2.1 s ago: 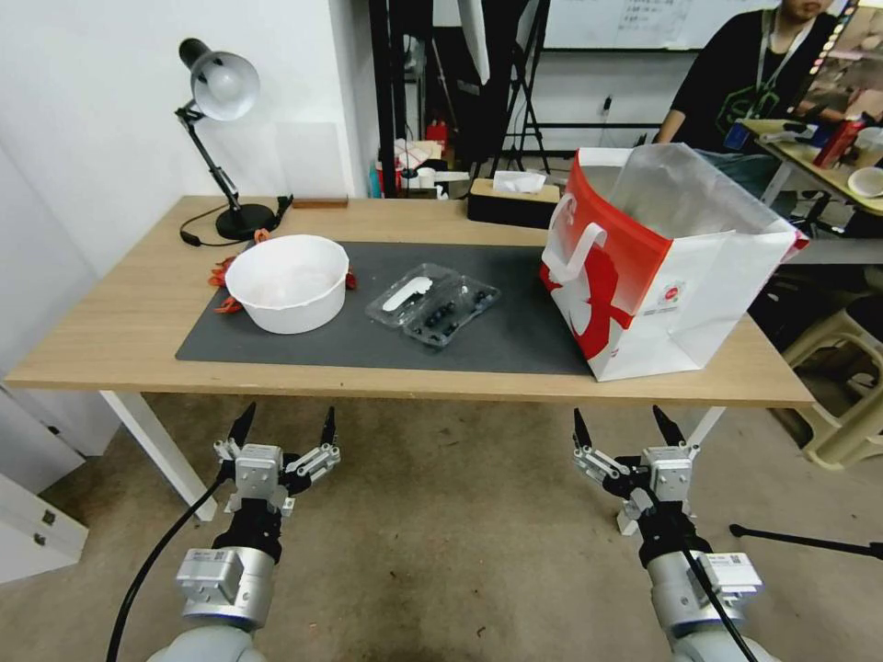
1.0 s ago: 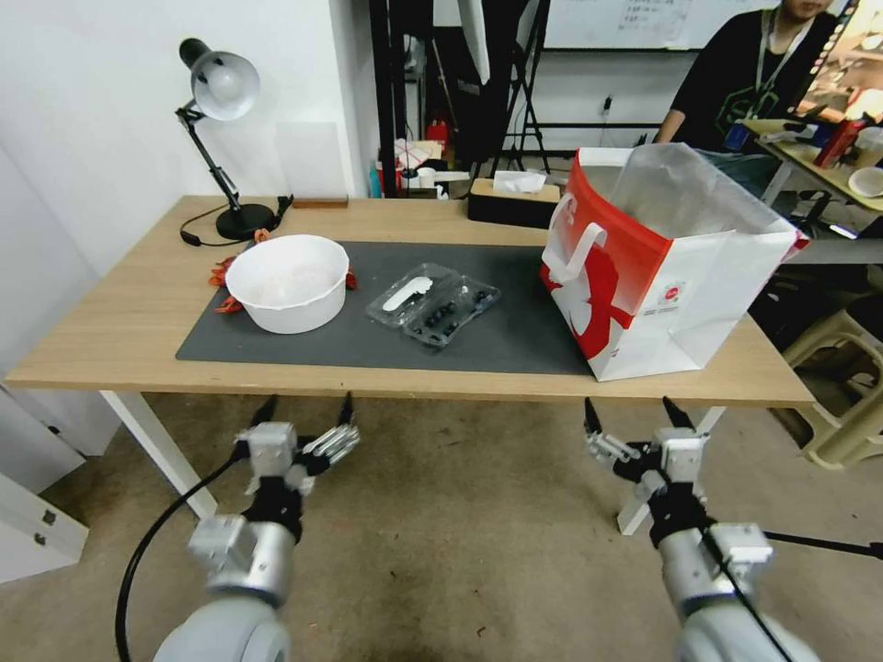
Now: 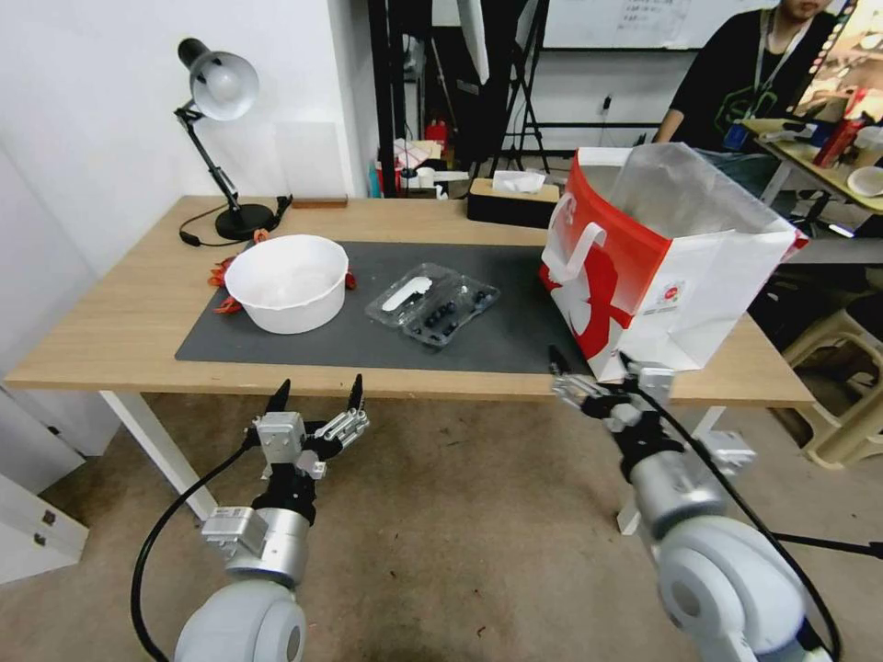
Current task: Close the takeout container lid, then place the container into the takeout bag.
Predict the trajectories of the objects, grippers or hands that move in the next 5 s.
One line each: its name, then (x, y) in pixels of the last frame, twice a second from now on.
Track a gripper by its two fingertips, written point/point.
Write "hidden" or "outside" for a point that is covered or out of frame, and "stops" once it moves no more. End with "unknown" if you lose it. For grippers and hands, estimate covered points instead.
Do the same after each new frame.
robot's left gripper: (292, 382)/(360, 377) (278, 387)/(347, 381) (263, 391)/(333, 382) (261, 392)/(330, 382) (261, 391)/(329, 381) (265, 390)/(332, 380) (270, 390)/(336, 380) (270, 391)/(336, 381) (268, 394)/(335, 385) (265, 394)/(333, 386) (277, 387)/(343, 380)
robot's right gripper: (620, 353)/(555, 348) (549, 334)/(491, 329) (499, 320)/(442, 316) (492, 330)/(438, 327) (498, 338)/(444, 335) (521, 339)/(466, 336) (541, 335)/(487, 330) (532, 298)/(476, 290) (604, 300)/(526, 312) (631, 375)/(548, 382) (613, 405)/(536, 409)

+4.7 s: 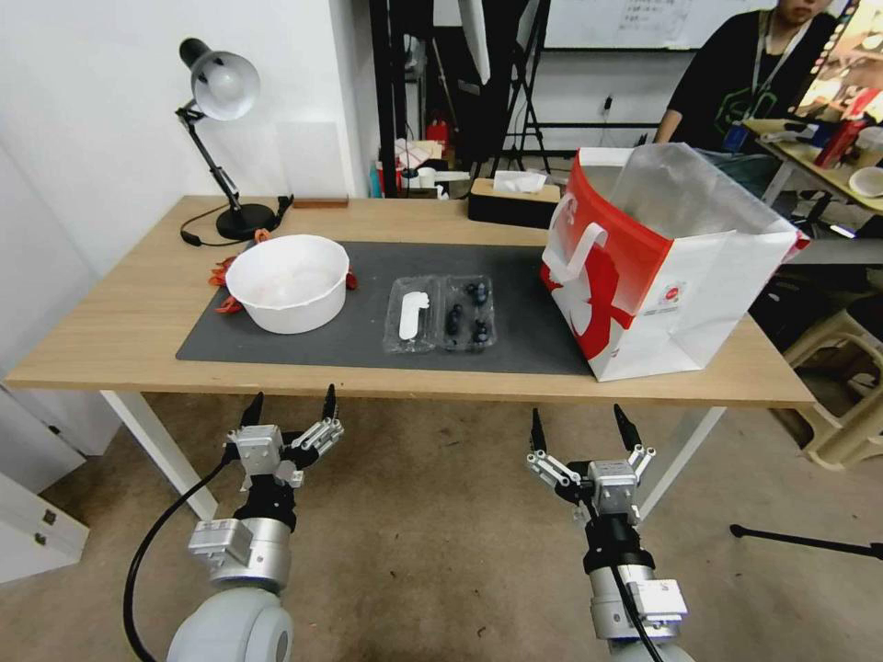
clear plastic takeout container: (440, 313) (440, 313) (440, 313) (440, 313) (440, 313) (440, 313) (440, 308) (450, 305) (460, 305) stops
robot's left gripper: (265, 395)/(333, 387) (302, 378)/(359, 368) (383, 367)/(399, 326) (420, 358)/(430, 310) (439, 360)/(452, 311) (427, 352)/(441, 305) (411, 332)/(437, 294) (418, 304)/(450, 272) (443, 299)/(473, 265) (460, 301)/(479, 269) (471, 308)/(475, 298)
robot's right gripper: (613, 407)/(535, 412) (612, 402)/(535, 406) (601, 401)/(527, 405) (617, 404)/(542, 406) (629, 399)/(553, 400) (634, 397)/(558, 396) (632, 398)/(556, 397) stops

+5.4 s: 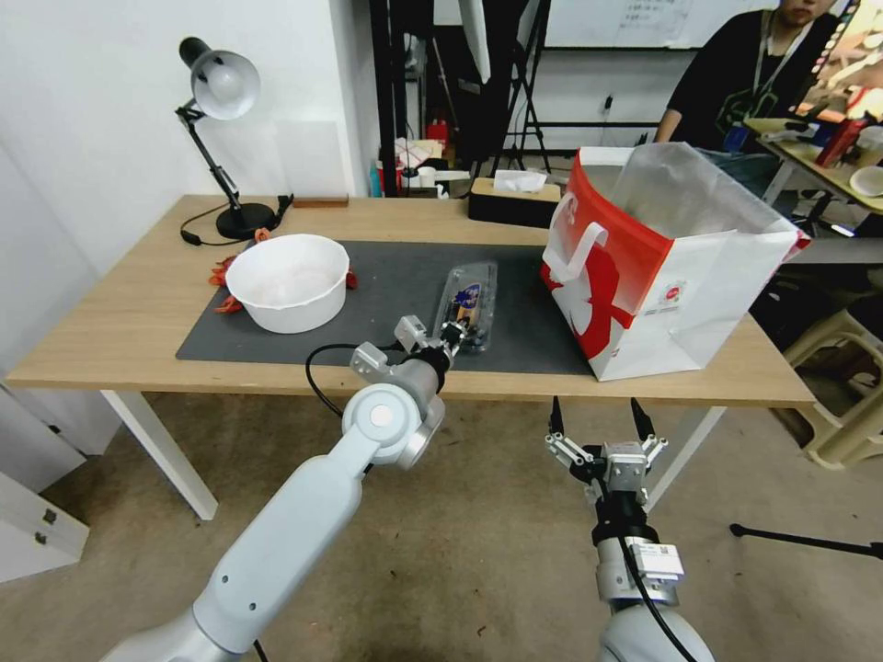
clear plastic takeout container: (466, 308) (466, 310) (466, 310) (466, 310) (466, 310) (467, 311) (469, 311) (472, 312) (478, 312) (478, 303) (489, 260)
robot's left gripper: (471, 322)/(471, 322) (474, 329)/(474, 328) (473, 326)/(473, 326) (472, 327)/(472, 327) (468, 328)/(468, 328) (467, 327)/(467, 327) (433, 311)/(433, 311) (350, 321)/(374, 319) (286, 342)/(346, 344) (265, 380)/(329, 381) (255, 386)/(320, 386)
robot's right gripper: (631, 400)/(556, 399) (626, 386)/(555, 380) (577, 355)/(524, 338) (531, 320)/(488, 296) (505, 323)/(471, 304) (486, 318)/(476, 312) (482, 314)/(482, 314) (479, 313)/(479, 313) (493, 314)/(493, 314) (493, 310)/(493, 310) (493, 264)/(493, 264)

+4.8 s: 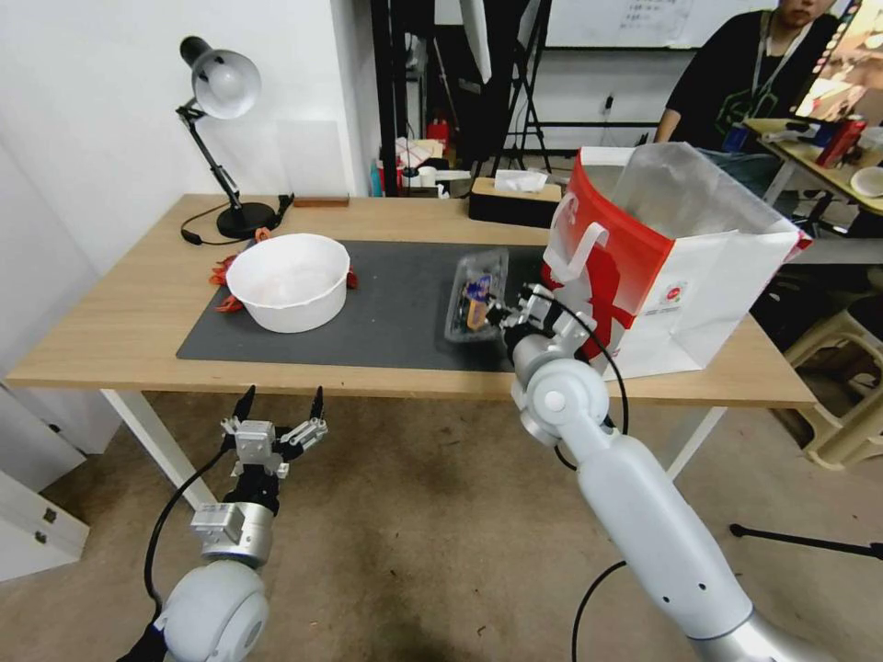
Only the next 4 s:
clear plastic takeout container: (477, 297) (506, 205) (672, 139) hidden hidden hidden hidden hidden hidden
robot's left gripper: (257, 388)/(322, 389) (251, 383)/(316, 383) (253, 378)/(317, 378) (253, 374)/(318, 374) (253, 372)/(318, 372) (255, 375)/(319, 373) (258, 377)/(322, 375) (257, 384)/(321, 381) (258, 388)/(322, 385)
robot's right gripper: (491, 296)/(491, 296) (526, 201)/(526, 200) (696, 133)/(696, 133) (706, 177)/(689, 167) (689, 121)/(651, 87) (611, 216)/(539, 234) (628, 337)/(551, 346) (607, 385)/(535, 391) (608, 388)/(536, 392)

